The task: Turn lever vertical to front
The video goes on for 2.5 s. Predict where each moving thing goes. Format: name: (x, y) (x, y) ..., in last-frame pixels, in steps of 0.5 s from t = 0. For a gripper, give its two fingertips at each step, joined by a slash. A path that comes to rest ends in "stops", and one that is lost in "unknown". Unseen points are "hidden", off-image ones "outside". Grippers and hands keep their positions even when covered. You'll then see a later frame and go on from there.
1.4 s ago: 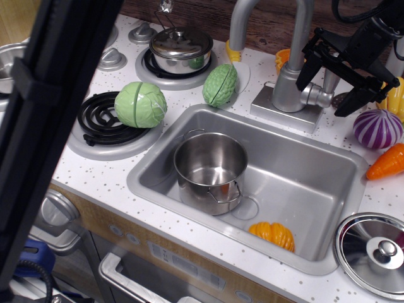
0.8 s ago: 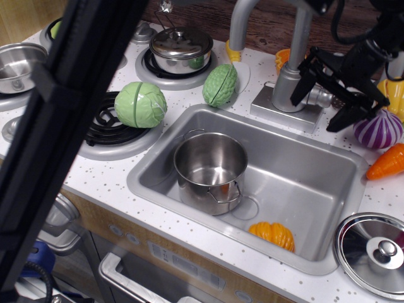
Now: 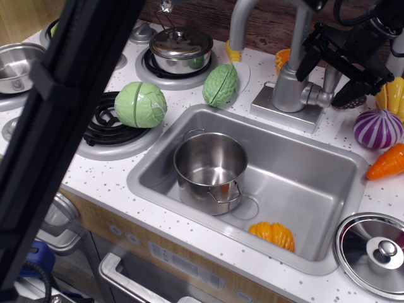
gray faucet lever: (330, 82) (330, 82) (330, 82) (329, 84) (326, 92) (319, 108)
black gripper: (299, 80)/(335, 105) (307, 65)/(343, 90) (322, 54)/(346, 71) (324, 64)/(344, 74) (319, 80)/(339, 89) (314, 114)/(327, 119)

